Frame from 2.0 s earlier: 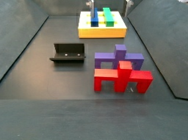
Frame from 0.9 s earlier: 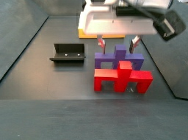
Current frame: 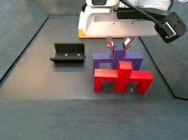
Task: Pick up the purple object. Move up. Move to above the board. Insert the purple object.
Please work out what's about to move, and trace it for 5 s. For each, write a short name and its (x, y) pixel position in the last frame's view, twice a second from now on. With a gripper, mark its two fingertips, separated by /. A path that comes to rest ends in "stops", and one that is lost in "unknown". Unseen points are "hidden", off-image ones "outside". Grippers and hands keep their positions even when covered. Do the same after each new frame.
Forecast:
purple three-legged block: (118, 60) (117, 59) (117, 55) (118, 42) (125, 10) (126, 1) hidden hidden hidden hidden (102, 0)
gripper: (111, 53)/(122, 53) (110, 53)/(122, 53) (109, 51)/(121, 51) (111, 39)/(123, 39) outside outside outside outside outside outside outside

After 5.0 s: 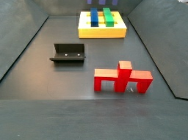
purple three-legged block: (102, 0) (99, 0) (99, 1) (101, 2) (100, 3) (101, 5) (101, 7) stops
gripper: outside outside outside outside outside outside (97, 0)/(104, 0) stops

